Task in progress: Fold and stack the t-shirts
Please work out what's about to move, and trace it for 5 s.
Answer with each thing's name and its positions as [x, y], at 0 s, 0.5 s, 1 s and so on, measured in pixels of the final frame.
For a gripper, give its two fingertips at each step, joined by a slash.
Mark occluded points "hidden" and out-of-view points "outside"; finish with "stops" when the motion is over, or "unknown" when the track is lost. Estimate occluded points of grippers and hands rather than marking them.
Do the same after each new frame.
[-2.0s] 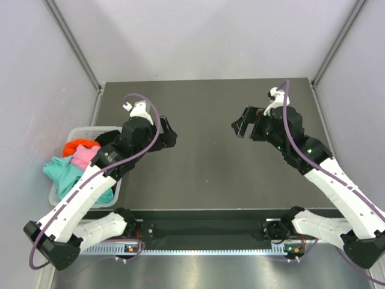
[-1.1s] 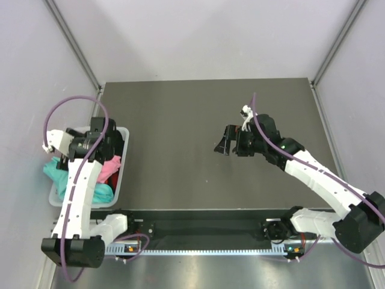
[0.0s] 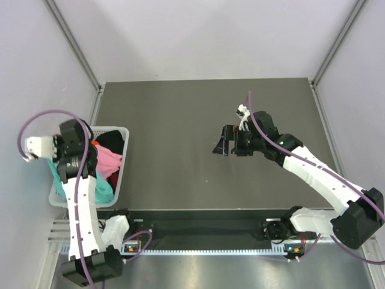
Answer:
turquoise t-shirt: [78, 179] [98, 74] [175, 114] [205, 137] stops
robot's left gripper: [67, 142]/[67, 142] [72, 20]/[72, 20] [183, 90]/[183, 90] [182, 154]/[194, 150] [174, 160]/[187, 155] [179, 162]/[191, 157] [181, 160]/[191, 156] [181, 160]/[191, 155] [182, 161]/[191, 156] stops
robot's right gripper: [214, 152]/[231, 151] [213, 149]/[230, 148] [224, 141]/[243, 141] [231, 139]/[246, 143] [234, 131]/[244, 136] [225, 126]/[233, 129] [217, 129]/[223, 130] [223, 123]/[230, 125] [228, 117]/[235, 120] [224, 115]/[229, 117] [223, 118]/[228, 121]

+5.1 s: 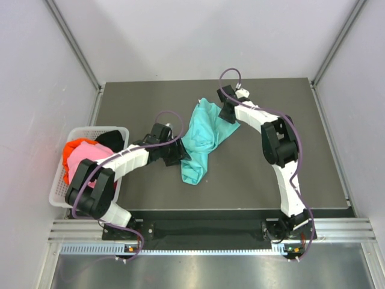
turquoise t-shirt: [205, 137] [212, 139] [219, 141] [227, 143] [228, 143] [228, 143] [228, 143] [234, 139] [236, 139] [231, 132] [225, 108]
robot's left gripper: [181, 163]/[191, 159] [179, 158]/[189, 154] [171, 155]/[182, 149] [185, 170]/[196, 166] [195, 165]/[206, 162] [198, 165]/[204, 164] [197, 166]/[204, 164] [194, 161]/[194, 161] [182, 114]/[182, 114] [178, 149]/[178, 149] [172, 74]/[172, 74]
robot's right gripper: [224, 118]/[228, 120] [230, 120]/[230, 120] [271, 125]/[271, 125] [271, 145]/[271, 145] [269, 149]/[272, 150] [267, 149]/[271, 152] [267, 145]/[272, 149] [277, 141]/[277, 141] [314, 103]/[314, 103] [284, 127]/[284, 127] [305, 42]/[305, 42]

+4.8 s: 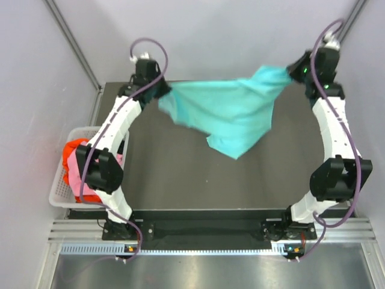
turquoise t-shirt: [229, 108] [218, 109] [214, 136] [214, 137] [214, 137] [214, 137] [214, 137] [214, 131] [232, 104] [227, 136] [225, 149]
robot's left gripper: [171, 90]/[171, 90] [172, 155]/[176, 153] [166, 127]/[176, 122] [174, 127]/[183, 120] [180, 124]/[180, 124] [180, 125]/[180, 125] [180, 126]/[180, 126] [182, 92]/[182, 92] [176, 85]/[176, 85] [174, 186]/[174, 186] [178, 181]/[178, 181]
robot's right gripper: [289, 68]/[289, 68] [286, 115]/[286, 115] [276, 159]/[276, 159] [274, 158]/[275, 158] [275, 162]/[277, 164] [278, 163]/[280, 165] [279, 165]/[279, 165] [291, 123]/[291, 123] [312, 93]/[312, 93] [281, 186]/[283, 189] [285, 183]/[291, 192]

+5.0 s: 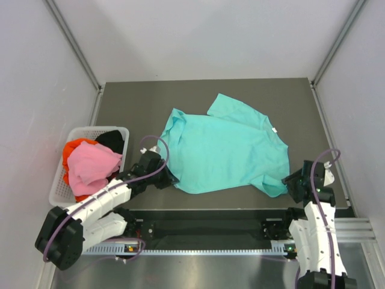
turquoise t-shirt: [225, 149] [225, 149] [225, 146] [243, 123] [250, 150] [239, 128] [235, 103] [227, 124] [222, 138] stops
robot's left gripper: [178, 181]/[178, 181] [178, 180]/[178, 180] [177, 169]/[177, 169] [177, 82]/[177, 82] [149, 113]/[149, 113] [175, 81]/[175, 81] [168, 57]/[168, 57] [165, 138]/[165, 138] [163, 171]/[163, 171] [163, 168]/[163, 168] [160, 165]/[160, 165]
robot's right gripper: [285, 183]/[291, 192] [284, 181]/[289, 191] [291, 172]/[291, 172] [349, 88]/[349, 88] [353, 139]/[353, 139] [316, 77]/[316, 77] [333, 45]/[333, 45] [298, 150]/[298, 150] [293, 170]/[293, 170] [285, 159]/[285, 159] [278, 137]/[278, 137]

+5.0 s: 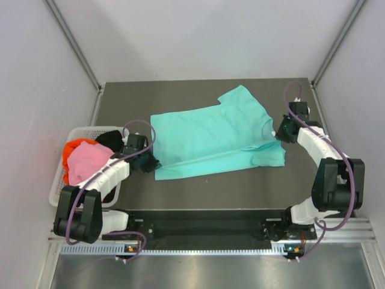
robot's left gripper: [160, 166]/[160, 166] [159, 165]/[159, 165] [157, 161]/[157, 161] [155, 155]/[161, 152] [167, 164]/[173, 161] [166, 170]/[171, 168] [164, 167]/[168, 165] [159, 168]/[164, 166] [159, 146]/[165, 143] [154, 114]/[161, 111] [156, 116]/[163, 113]
robot's right gripper: [279, 138]/[279, 138] [271, 132]/[271, 132] [269, 131]/[269, 131] [261, 121]/[265, 121] [278, 138]/[283, 142] [279, 155]/[283, 159] [283, 159]/[283, 159] [291, 162]/[291, 162] [285, 142]/[290, 146] [259, 101]/[268, 104] [250, 91]/[258, 94]

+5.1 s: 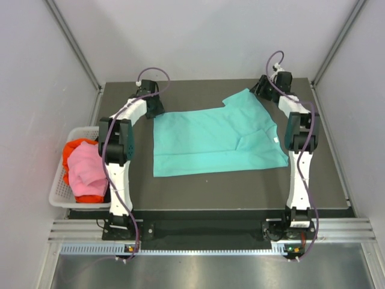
turquoise t-shirt: [221, 138] [221, 138] [221, 138] [221, 138] [221, 140] [220, 145] [220, 147] stops
robot's left gripper: [155, 116]/[162, 114] [153, 114]/[159, 111] [160, 112]/[160, 112] [158, 111]/[158, 111] [154, 112]/[154, 112] [154, 125]/[154, 125] [155, 133]/[155, 133] [154, 145]/[154, 145] [154, 149]/[154, 149] [153, 153]/[158, 152] [159, 143]/[163, 142]
robot's right gripper: [249, 91]/[256, 94] [246, 87]/[252, 91] [248, 91]/[248, 91] [254, 89]/[254, 89] [263, 91]/[263, 91] [268, 107]/[268, 107] [274, 119]/[274, 119] [276, 135]/[276, 135] [276, 147]/[276, 147] [276, 147]/[279, 148] [265, 137]/[269, 139]

